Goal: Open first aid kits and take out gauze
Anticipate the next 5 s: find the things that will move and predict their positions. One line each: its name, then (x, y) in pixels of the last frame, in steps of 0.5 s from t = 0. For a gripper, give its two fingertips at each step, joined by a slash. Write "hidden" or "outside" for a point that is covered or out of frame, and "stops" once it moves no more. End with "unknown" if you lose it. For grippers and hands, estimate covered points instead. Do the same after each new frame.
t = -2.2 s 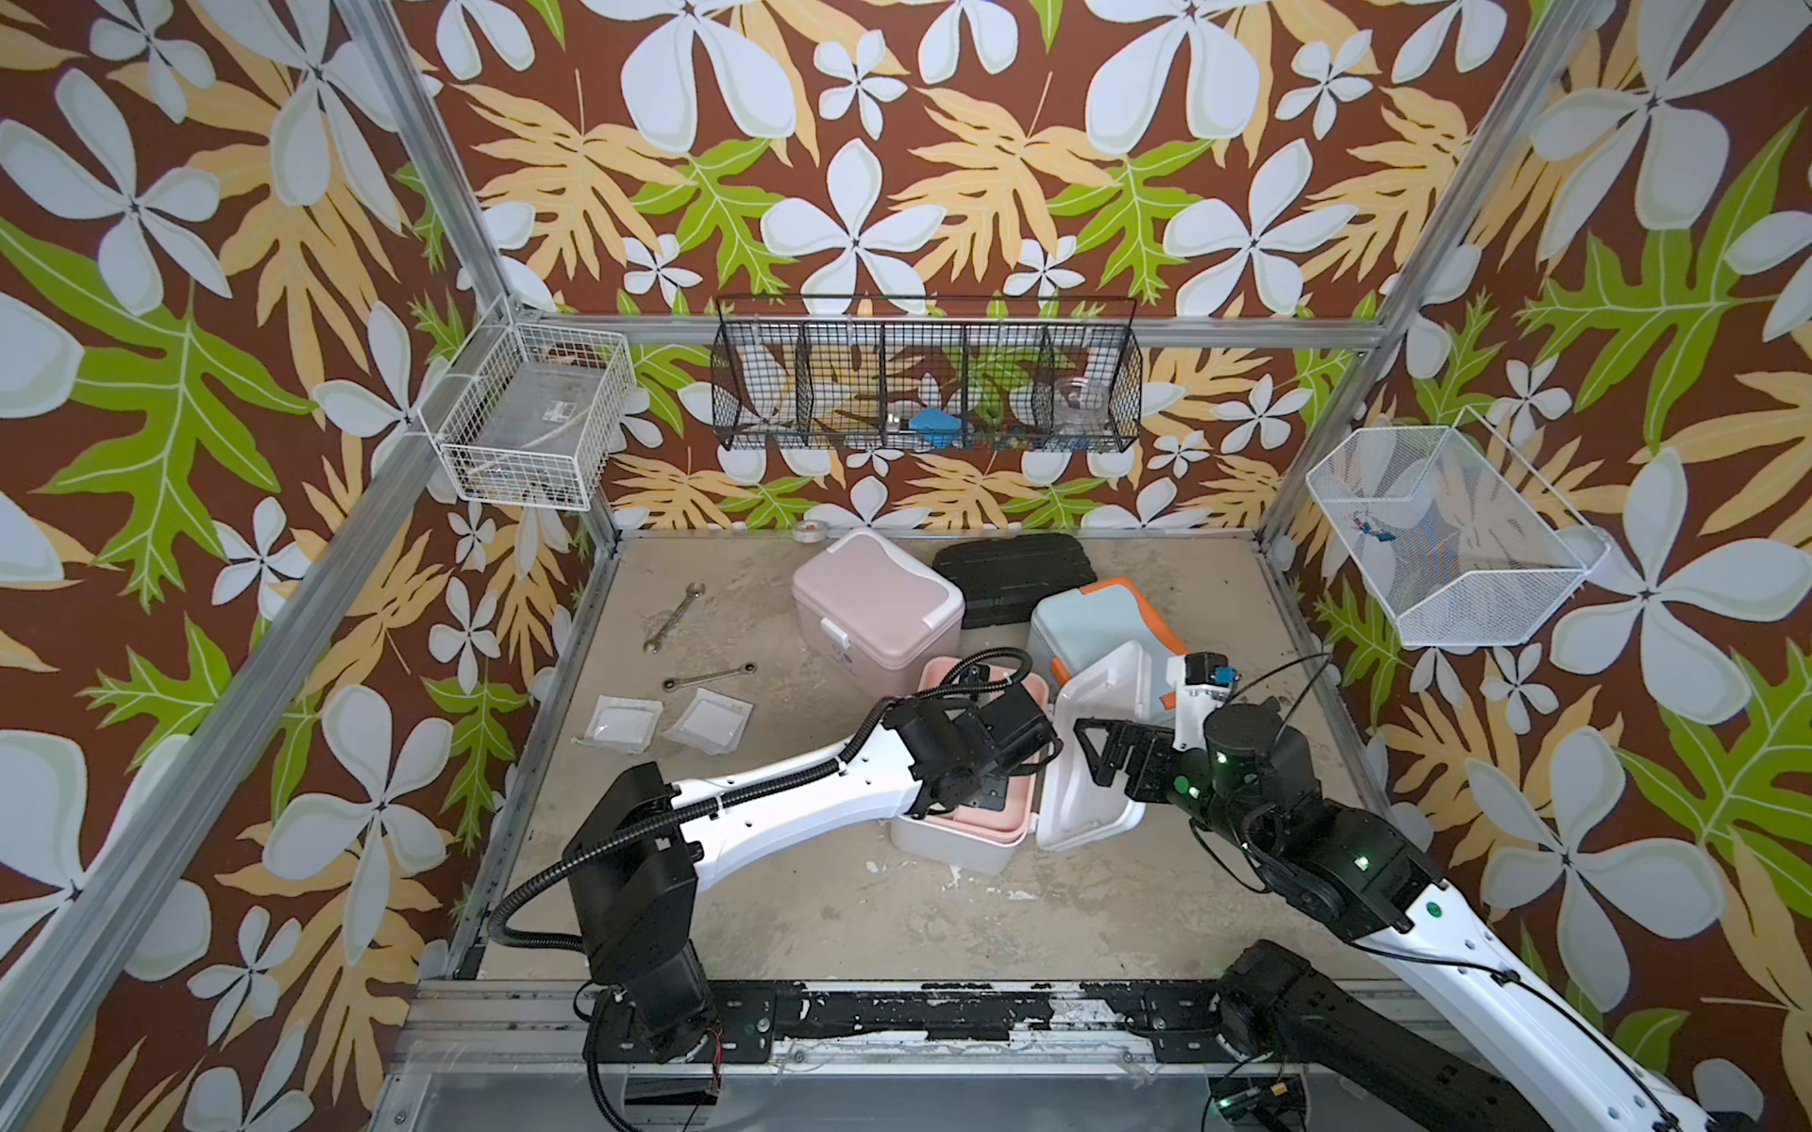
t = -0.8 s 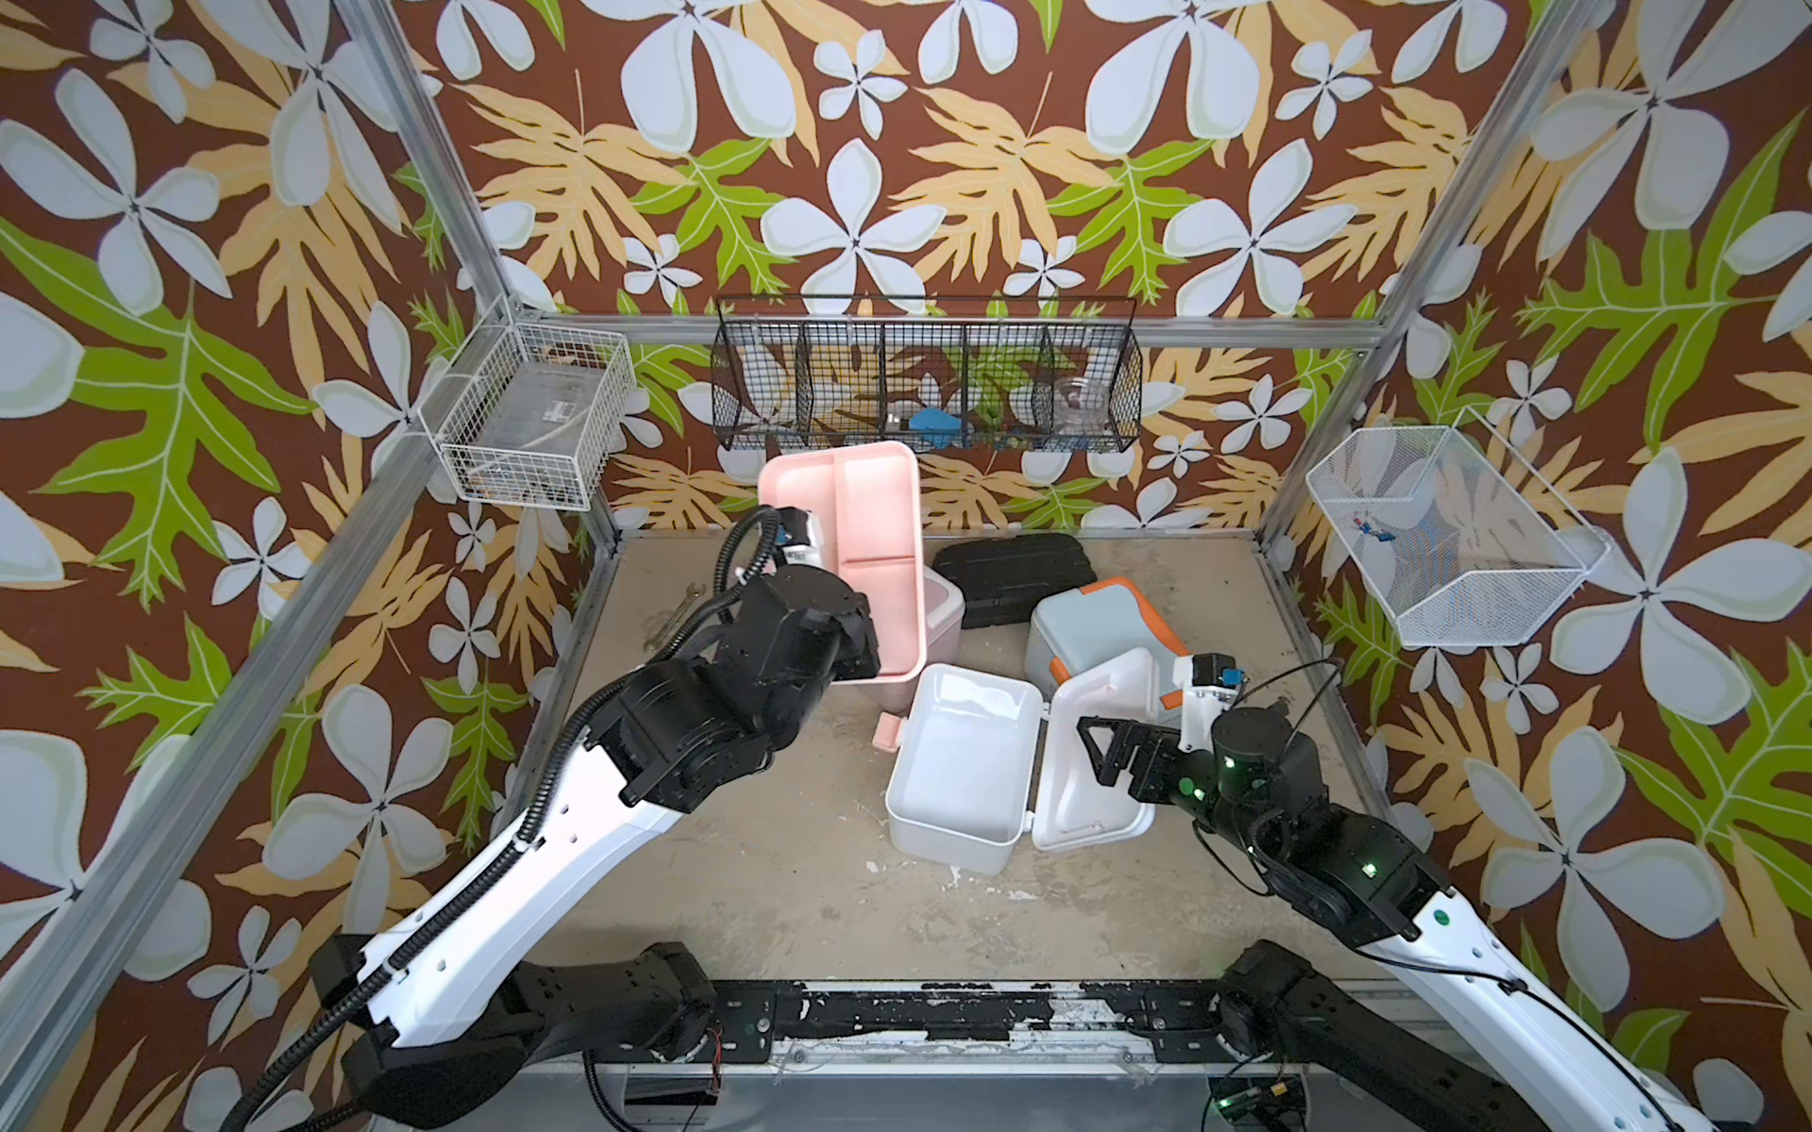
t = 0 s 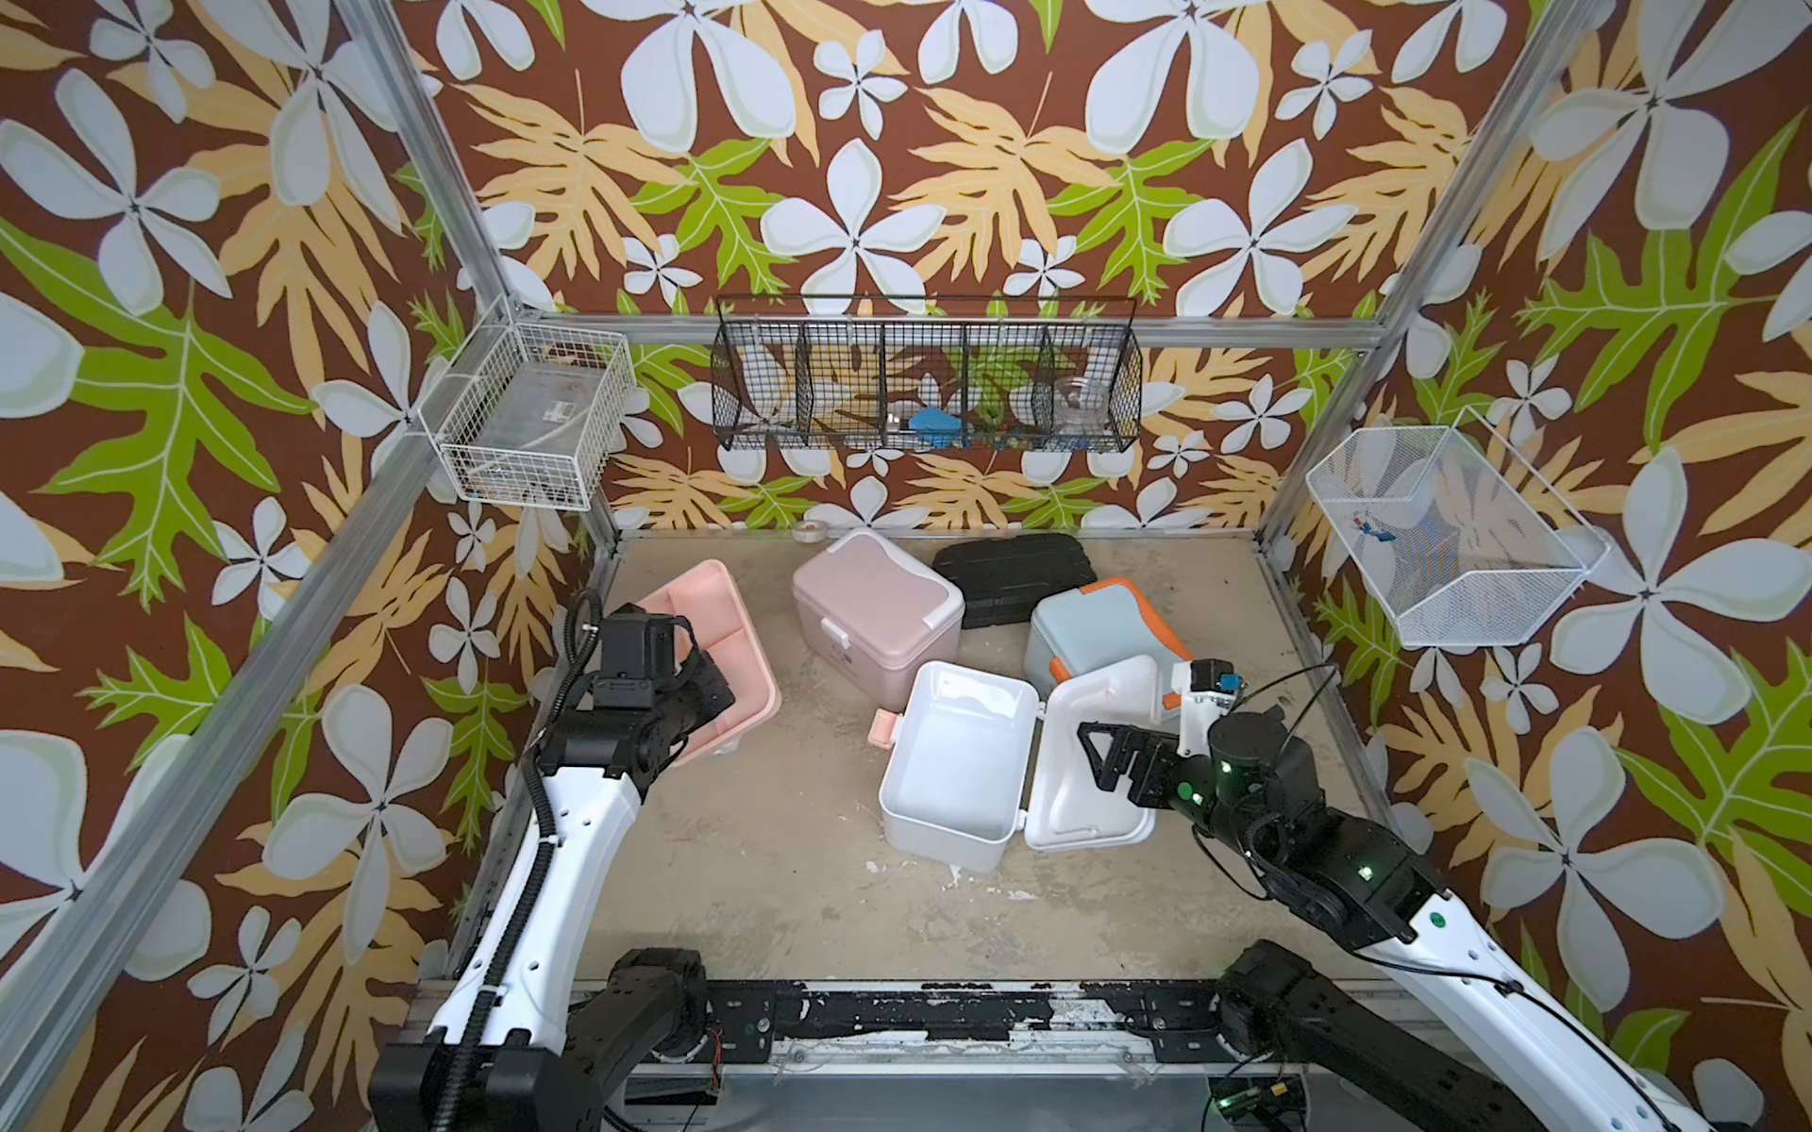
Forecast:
pink divided tray: (702, 659) (726, 666) (752, 662) (788, 657) (868, 657) (937, 668) (965, 687) (963, 722) (954, 749) stops
robot's left gripper: (712, 686)/(714, 685) (741, 690)/(743, 689) (751, 688)/(753, 687) (795, 687)/(797, 686) (875, 687)/(878, 686) (939, 697)/(942, 697) (956, 705)/(959, 706) (949, 739)/(951, 740) (934, 760)/(937, 760) (942, 770)/(945, 771) (943, 778)/(947, 779)
robot's right gripper: (1082, 727)/(1146, 737) (1082, 730)/(1146, 740) (1080, 730)/(1144, 740) (1078, 731)/(1141, 740) (1070, 744)/(1134, 744) (1071, 753)/(1135, 750) stops

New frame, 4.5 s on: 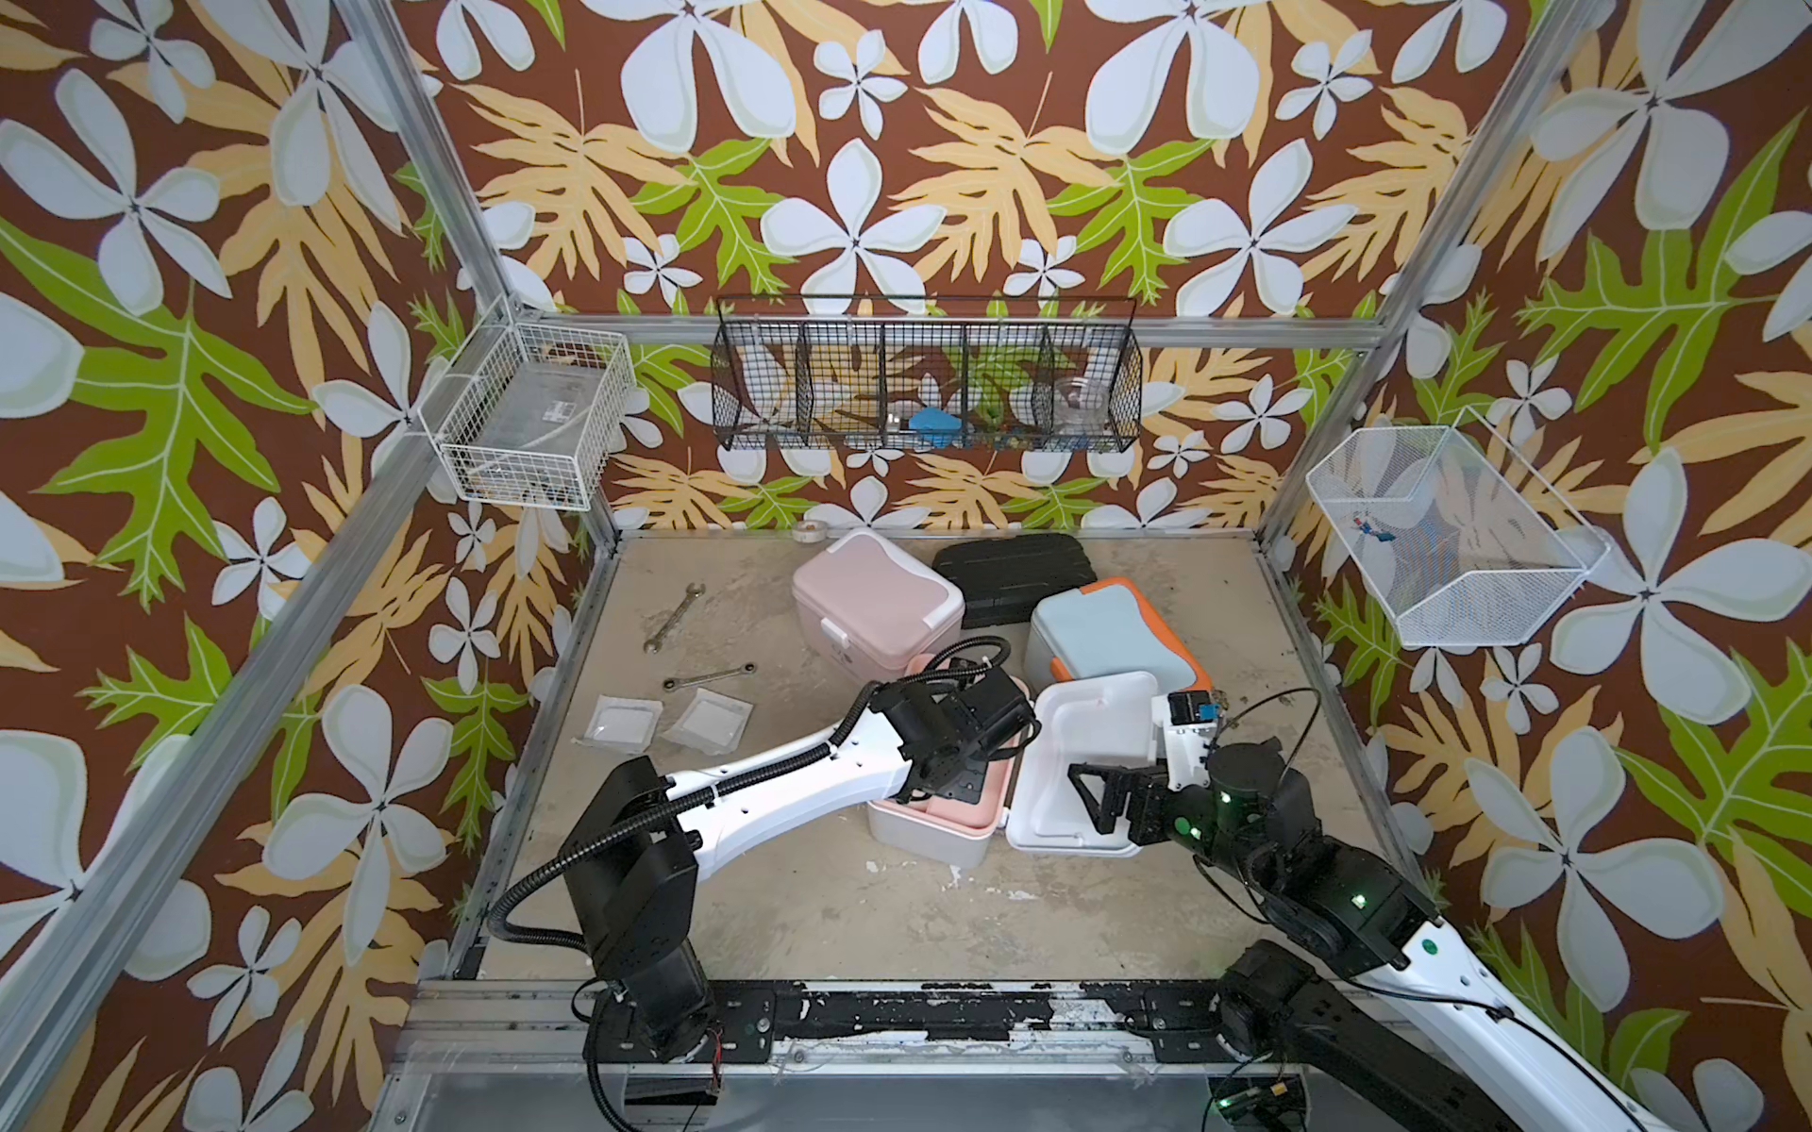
robot's left gripper: (942, 770)/(945, 771) (943, 778)/(947, 779) (969, 790)/(989, 794) (980, 780)/(1020, 785) (921, 737)/(964, 737) (872, 722)/(929, 719) (864, 722)/(927, 718) (863, 750)/(933, 749) (886, 802)/(948, 798) (912, 819)/(973, 815) (872, 786)/(938, 778)
robot's right gripper: (1071, 768)/(1132, 763) (1070, 765)/(1130, 759) (1071, 750)/(1130, 743) (1060, 744)/(1112, 729) (1036, 746)/(1077, 726) (1013, 757)/(1050, 737) (991, 777)/(1031, 758) (1016, 761)/(1071, 747) (1019, 777)/(1077, 768) stops

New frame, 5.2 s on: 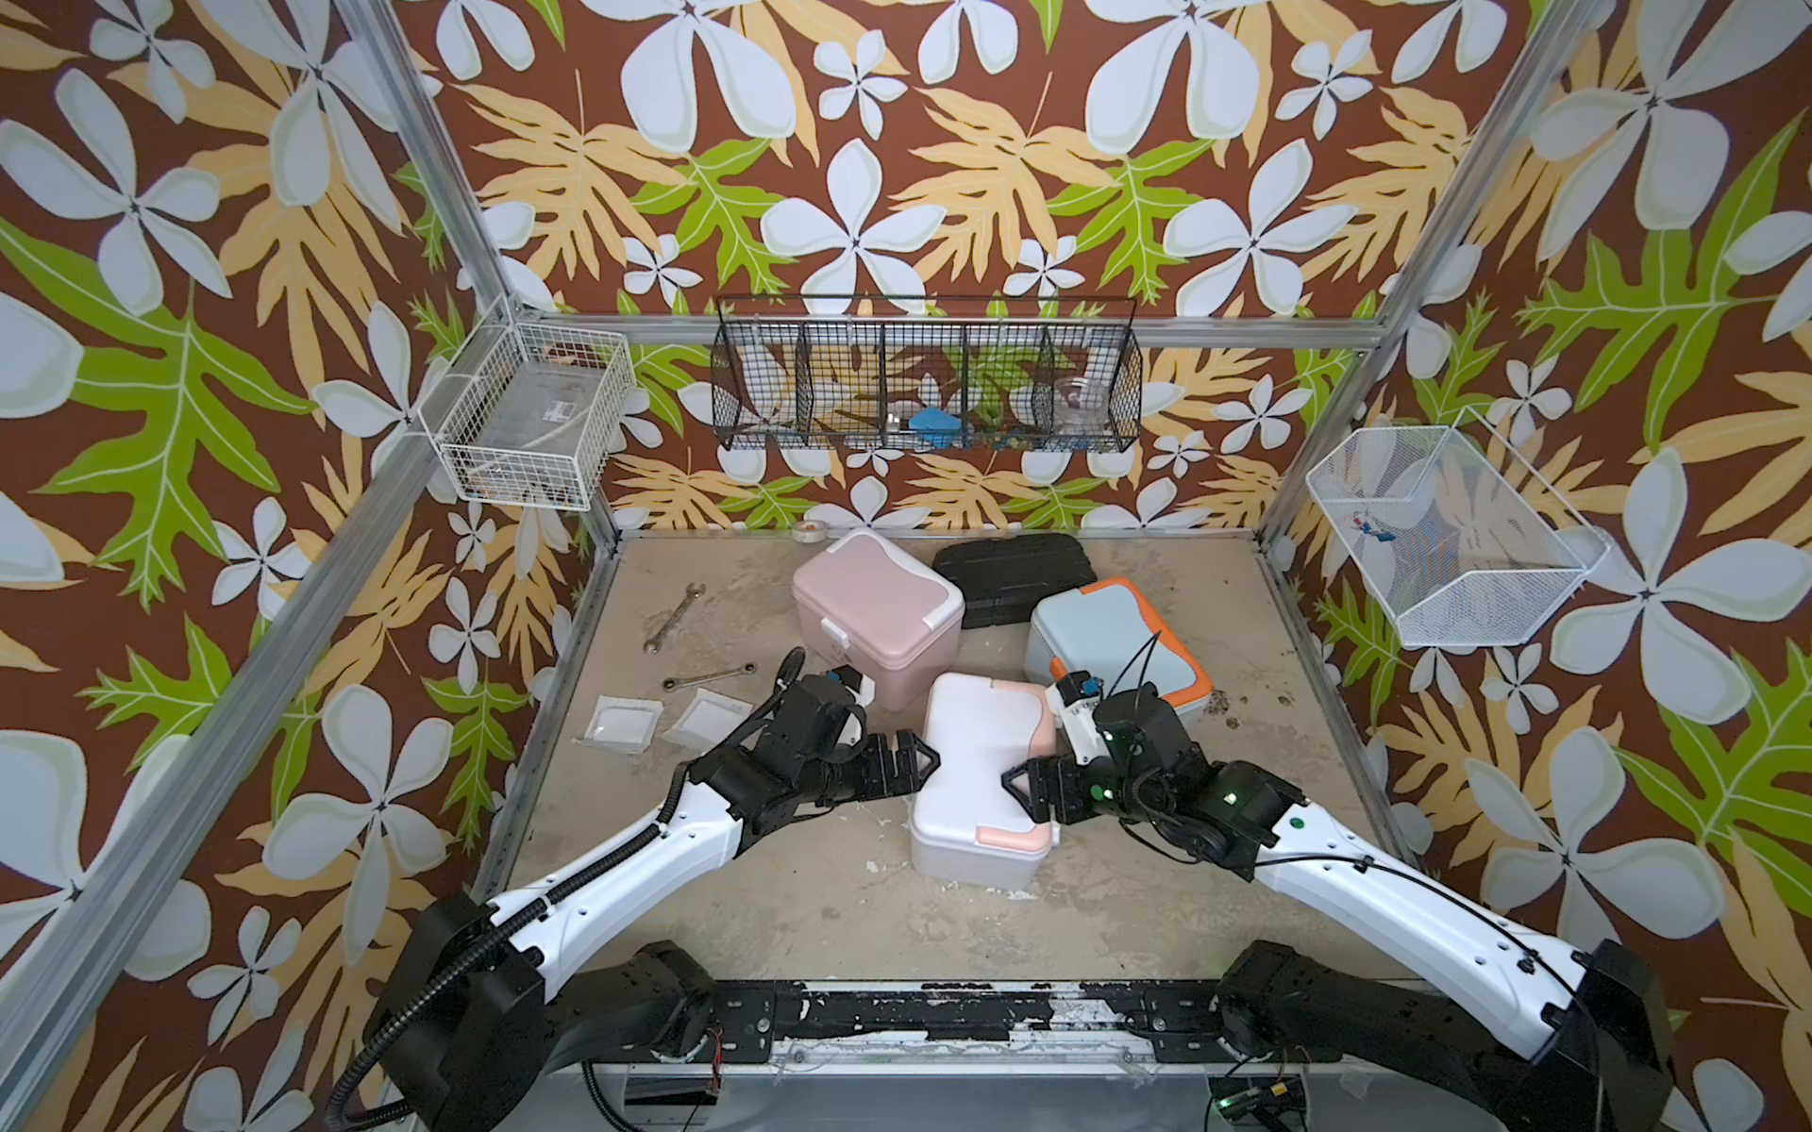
robot's left gripper: (877, 774)/(936, 762) (907, 776)/(953, 760) (904, 770)/(946, 752) (900, 767)/(942, 749) (881, 760)/(931, 742) (880, 753)/(930, 736) (902, 764)/(953, 749) (895, 764)/(948, 751) (888, 800)/(945, 794) (901, 851)/(962, 851) (914, 852)/(974, 854)
robot's right gripper: (1006, 779)/(1056, 768) (1003, 774)/(1049, 764) (1002, 774)/(1048, 763) (1002, 774)/(1048, 763) (1001, 774)/(1047, 763) (994, 771)/(1038, 760) (995, 772)/(1039, 762) (1014, 767)/(1064, 757) (1057, 710)/(1111, 704) (1050, 730)/(1097, 722) (1046, 765)/(1087, 758)

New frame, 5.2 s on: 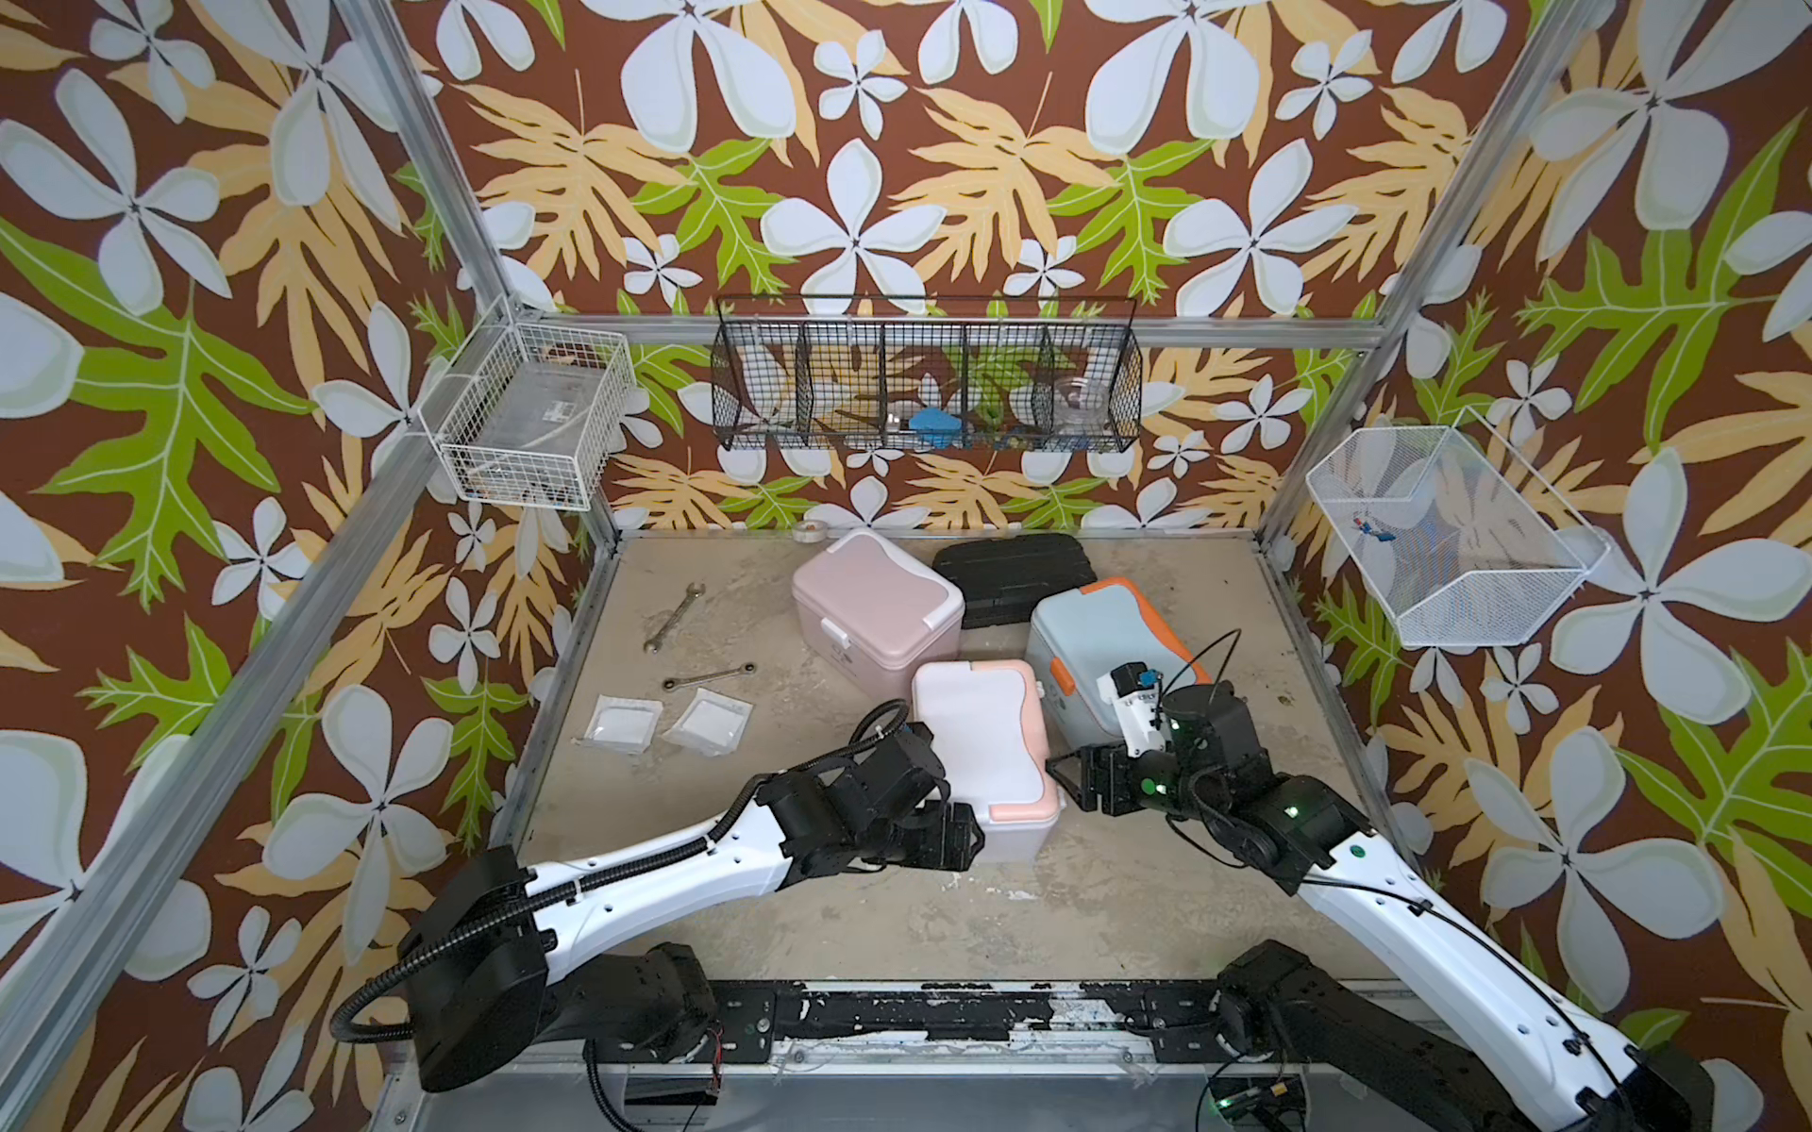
white first aid box with pink handle: (985, 761) (999, 709) (1000, 665) (991, 617) stops
blue first aid box with orange handle: (1110, 657) (1117, 664) (1118, 663) (1124, 654) (1124, 654) (1124, 654) (1126, 675) (1109, 715) (1107, 727) (1105, 733) (1081, 750)
pink first aid box with white handle: (878, 614) (871, 607) (856, 592) stops
robot's left gripper: (923, 838)/(982, 840) (952, 778)/(1009, 780) (953, 725)/(1007, 725) (933, 663)/(987, 659) (967, 661)/(1036, 661) (1063, 676)/(1129, 683) (1085, 704)/(1150, 714) (1060, 790)/(1126, 807) (1018, 749)/(1085, 759) (1043, 759)/(1108, 771) (1011, 823)/(1074, 834)
robot's right gripper: (1047, 764)/(1088, 757) (1065, 753)/(1110, 748) (1075, 733)/(1124, 731) (1120, 636)/(1175, 651) (1154, 596)/(1202, 621) (1141, 614)/(1183, 637) (1145, 638)/(1188, 660) (1141, 711)/(1184, 735) (1139, 690)/(1185, 715) (1123, 711)/(1170, 729) (1102, 767)/(1143, 781)

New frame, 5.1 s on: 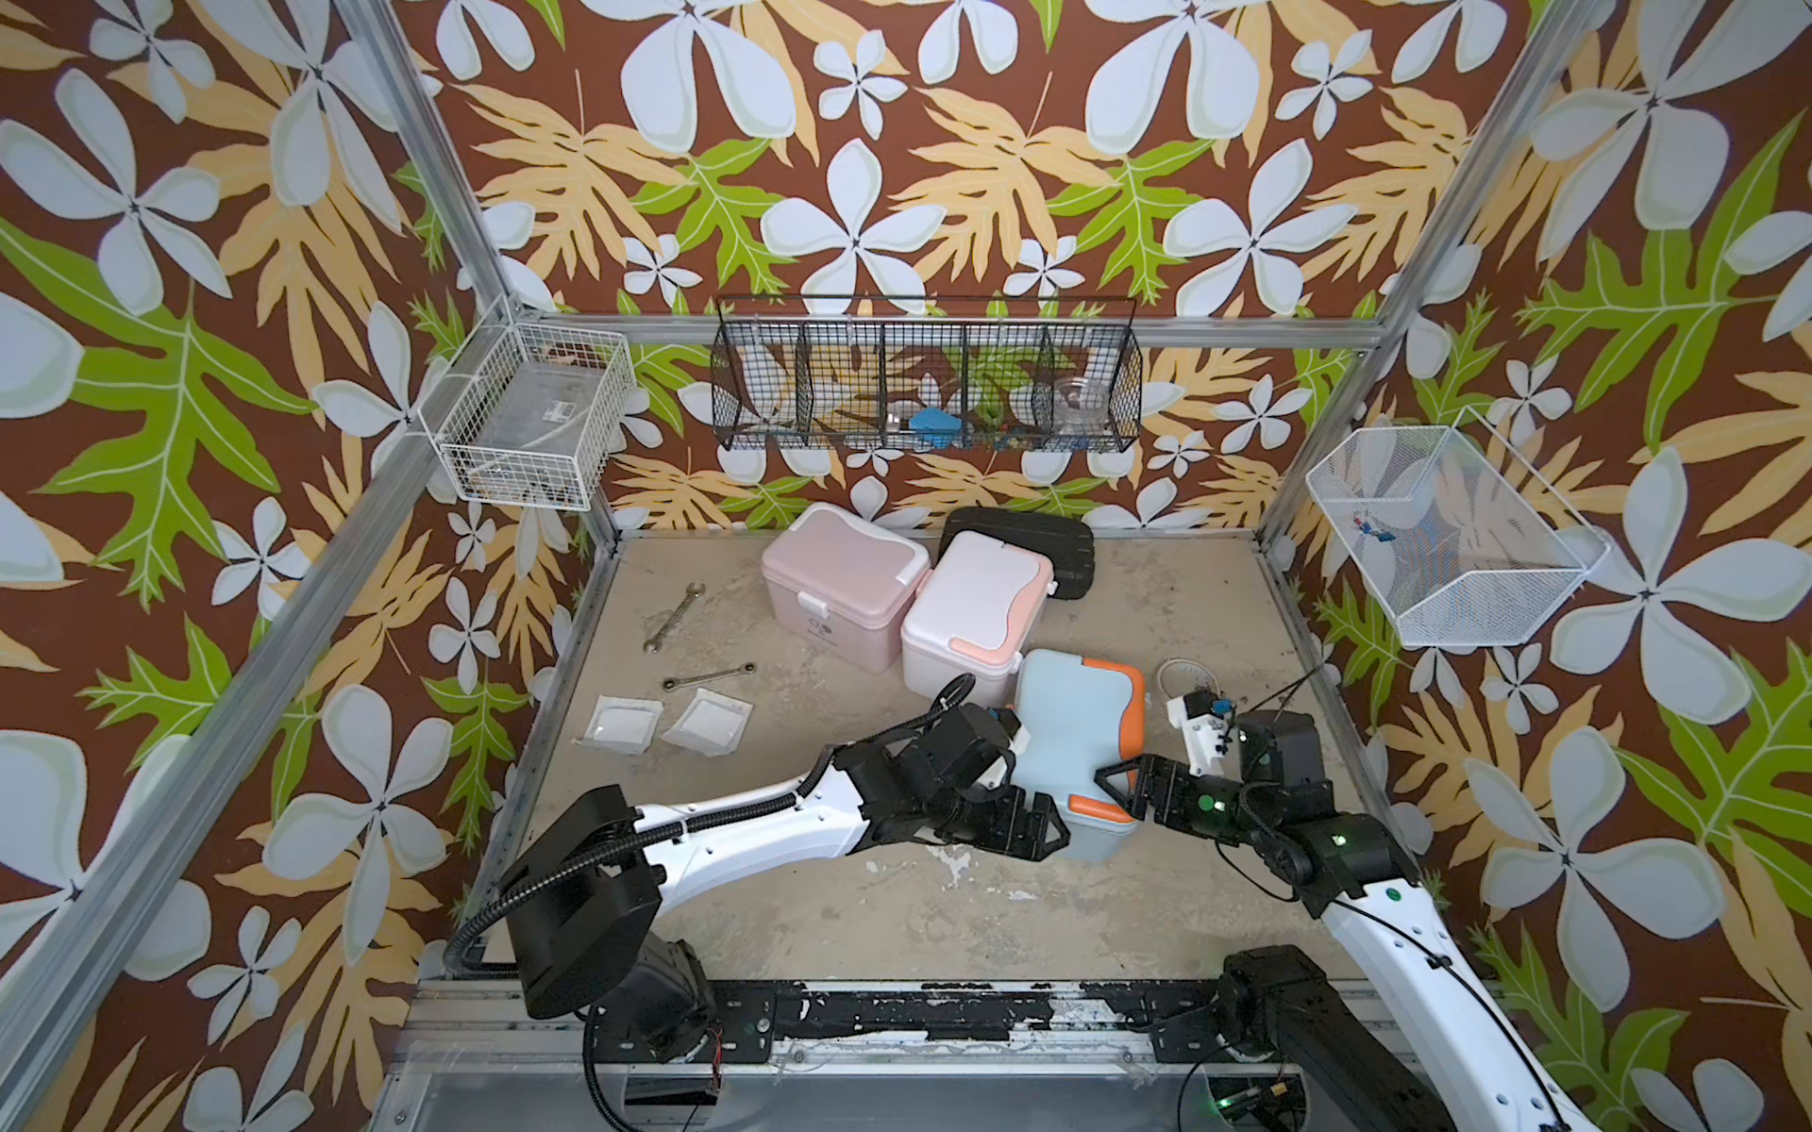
blue first aid box with orange handle: (1076, 753) (1074, 753) (1073, 753) (1073, 753) (1075, 755) (1080, 765) (1073, 767) (1058, 767) stops
robot's left gripper: (1005, 829)/(1067, 839) (975, 796)/(1036, 801) (959, 751)/(1012, 743) (988, 757)/(1029, 745) (1012, 729)/(1043, 716) (1016, 758)/(1036, 746) (1006, 758)/(1029, 745) (988, 750)/(1014, 738) (966, 743)/(995, 735) (935, 772)/(989, 761) (976, 783)/(1002, 761)
robot's right gripper: (1097, 775)/(1137, 788) (1102, 757)/(1150, 771) (1096, 733)/(1154, 748) (1086, 741)/(1140, 754) (1087, 740)/(1135, 751) (1092, 735)/(1138, 744) (1085, 734)/(1130, 743) (1077, 732)/(1121, 740) (1068, 732)/(1113, 739) (1063, 738)/(1110, 744) (1051, 756)/(1101, 762)

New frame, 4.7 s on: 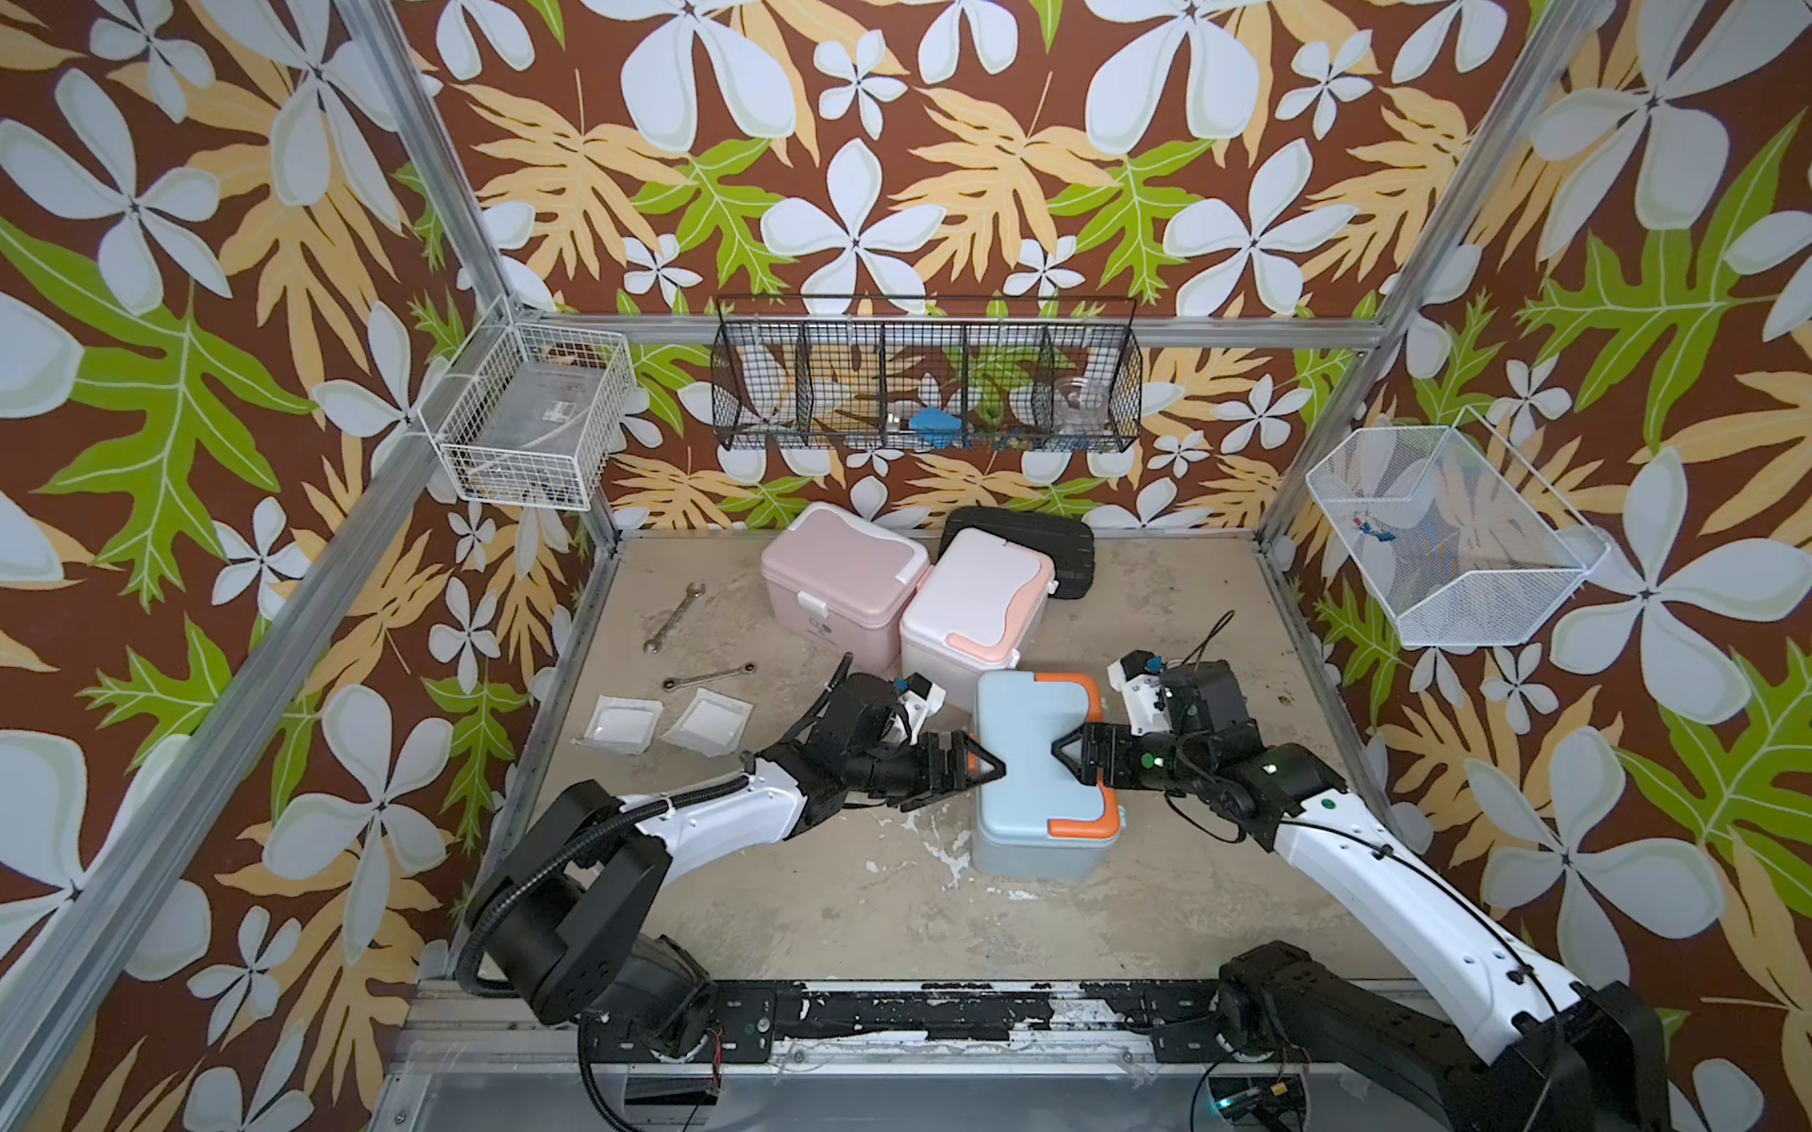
robot's left gripper: (961, 787)/(1004, 770) (976, 770)/(996, 750) (967, 772)/(983, 755) (945, 763)/(967, 750) (928, 749)/(969, 735) (904, 754)/(956, 746) (874, 768)/(925, 761) (927, 742)/(975, 729) (952, 747)/(997, 732) stops

